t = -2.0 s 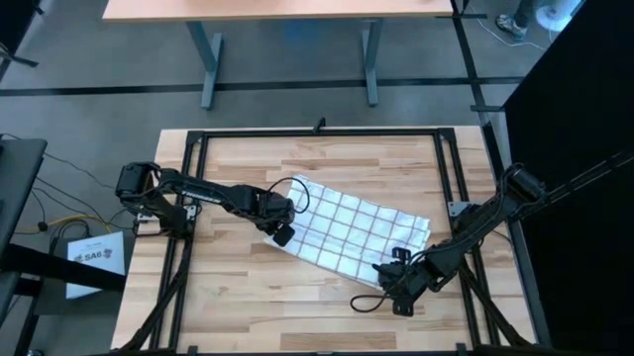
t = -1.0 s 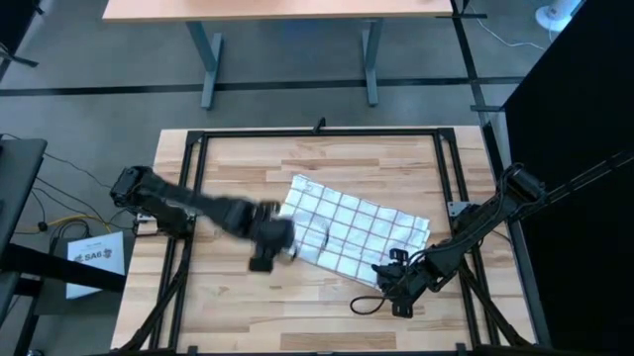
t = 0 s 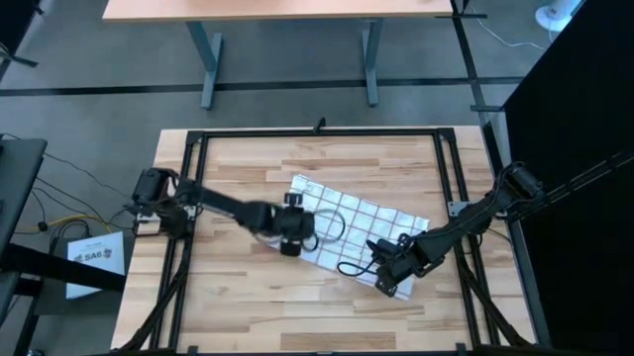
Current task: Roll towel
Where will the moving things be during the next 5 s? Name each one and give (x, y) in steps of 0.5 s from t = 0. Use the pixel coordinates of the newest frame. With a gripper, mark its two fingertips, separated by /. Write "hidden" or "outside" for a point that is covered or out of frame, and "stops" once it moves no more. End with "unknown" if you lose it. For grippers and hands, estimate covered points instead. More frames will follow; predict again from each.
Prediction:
white checkered towel: (349, 238) (349, 238) (346, 239) (340, 245) (334, 245) stops
robot's left gripper: (306, 218)/(305, 227) (300, 214)/(300, 222) (290, 226)/(291, 234) (280, 254)/(283, 263) (277, 239)/(281, 247) (277, 251)/(277, 260) (273, 272)/(273, 280) (278, 275)/(278, 287) (275, 271)/(275, 284) (275, 270)/(275, 280) (274, 277)/(274, 277)
robot's right gripper: (382, 273)/(386, 264) (385, 275)/(389, 266) (386, 275)/(389, 266) (391, 276)/(391, 266) (390, 276)/(390, 265) (379, 285)/(377, 273) (382, 287)/(381, 273) (381, 287)/(381, 269) (383, 296)/(384, 278) (383, 291)/(383, 277) (384, 287)/(384, 286)

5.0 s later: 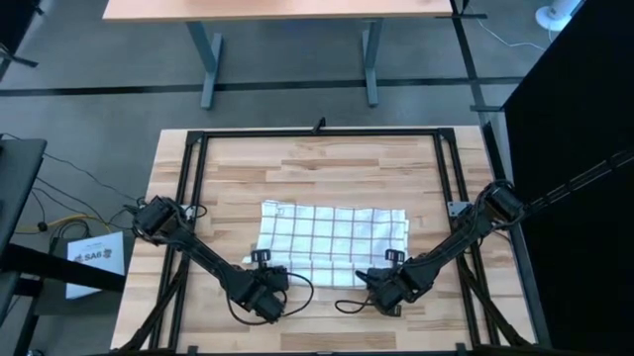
white checkered towel: (333, 245) (336, 261) (334, 252) (333, 247) (335, 244) (335, 245) (336, 245) (337, 245) (339, 243) stops
robot's left gripper: (274, 277)/(274, 277) (273, 281)/(273, 281) (268, 264)/(268, 264) (272, 250)/(272, 250) (274, 238)/(274, 239) (274, 219)/(276, 229) (277, 229)/(278, 239) (269, 221)/(271, 231) (273, 216)/(274, 224) (277, 213)/(277, 213) (278, 216)/(278, 216)
robot's right gripper: (384, 287)/(384, 286) (387, 306)/(387, 306) (386, 278)/(387, 278) (388, 263)/(388, 262) (392, 261)/(392, 260) (395, 262)/(397, 253) (393, 269)/(395, 260) (393, 280)/(395, 272) (394, 281)/(396, 273) (394, 282)/(395, 274) (365, 247)/(368, 239)

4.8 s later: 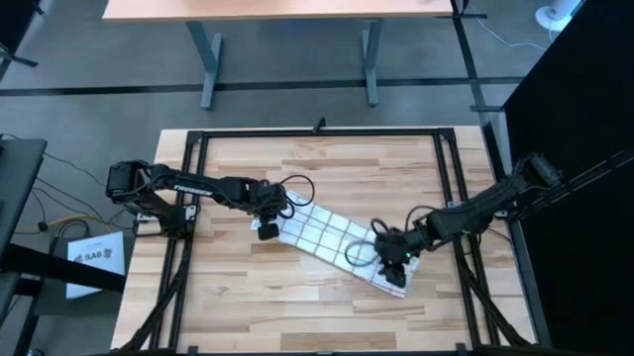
robot's left gripper: (277, 213)/(277, 214) (278, 216)/(278, 216) (278, 216)/(278, 216) (287, 200)/(287, 200) (295, 191)/(295, 191) (303, 179)/(303, 179) (304, 165)/(306, 172) (292, 172)/(294, 181) (310, 161)/(312, 170) (323, 170)/(325, 178) (321, 176)/(323, 182)
robot's right gripper: (378, 272)/(379, 264) (363, 240)/(366, 233) (362, 244)/(365, 237) (365, 250)/(368, 242) (369, 256)/(371, 248) (369, 256)/(371, 248) (369, 257)/(371, 249) (372, 272)/(374, 263) (368, 285)/(370, 277) (364, 291)/(367, 283) (365, 297)/(367, 289)

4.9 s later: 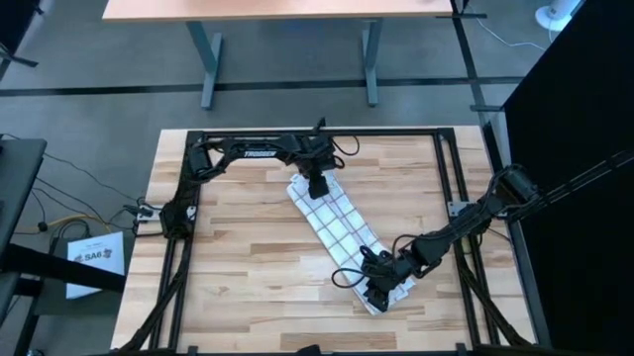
white checkered towel: (350, 241) (352, 249) (353, 252) (354, 252) (356, 253) (355, 254) (355, 254) (355, 254) (355, 255) (359, 259) (364, 258)
robot's left gripper: (321, 178)/(323, 184) (318, 175)/(320, 181) (323, 177)/(325, 184) (330, 187)/(331, 194) (329, 187)/(330, 194) (331, 190)/(332, 196) (328, 192)/(329, 199) stops
robot's right gripper: (364, 294)/(367, 286) (372, 308)/(375, 299) (373, 313)/(376, 304) (395, 299)/(401, 292) (398, 309)/(407, 303) (395, 311)/(403, 306) (392, 310)/(400, 305) (394, 309)/(397, 307) (395, 311)/(396, 311) (402, 320)/(402, 320) (408, 314)/(410, 312)

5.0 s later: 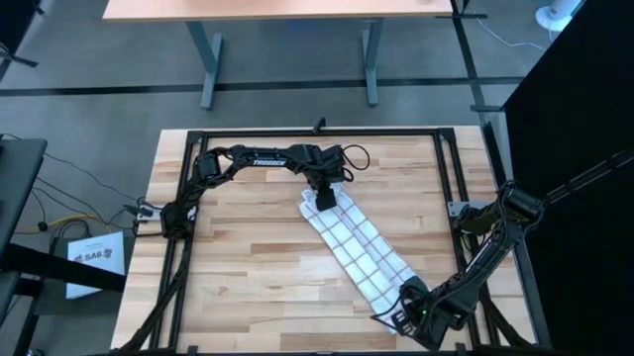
white checkered towel: (364, 258) (363, 258) (363, 258) (363, 258) (357, 260) (345, 261) (332, 262) (324, 258) (320, 253) stops
robot's left gripper: (326, 195)/(327, 202) (327, 194)/(328, 201) (319, 189)/(320, 196) (325, 213)/(322, 220) (316, 210)/(315, 216) (299, 223)/(299, 230) (270, 239)/(271, 246) (270, 262)/(271, 270) (265, 251)/(266, 259) (257, 270)/(257, 278) (261, 269)/(260, 278)
robot's right gripper: (408, 314)/(410, 312) (406, 308)/(409, 306) (410, 300)/(416, 295) (396, 303)/(401, 297) (402, 303)/(408, 298) (403, 292)/(408, 287) (392, 289)/(395, 282) (388, 282)/(388, 275) (384, 271)/(384, 265) (388, 260)/(388, 253) (386, 267)/(386, 260)

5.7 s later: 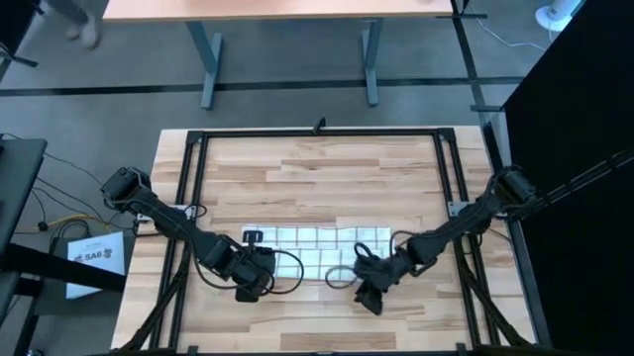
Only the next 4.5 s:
white checkered towel: (316, 253) (316, 253) (316, 253) (316, 253) (316, 253) (316, 253) (316, 262) (316, 273) (316, 276) (316, 269)
robot's left gripper: (266, 261)/(265, 271) (266, 262)/(265, 272) (258, 271)/(257, 282) (263, 273)/(262, 284) (266, 269)/(265, 280) (264, 269)/(263, 280) (263, 274)/(263, 274) (258, 286)/(258, 286) (261, 273)/(261, 273) (262, 259)/(262, 259)
robot's right gripper: (354, 299)/(356, 293) (345, 288)/(348, 278) (365, 275)/(364, 261) (368, 283)/(369, 268) (366, 287)/(368, 273) (366, 287)/(368, 273) (369, 283)/(369, 283) (368, 300)/(368, 300) (368, 298)/(368, 298) (372, 273)/(372, 273)

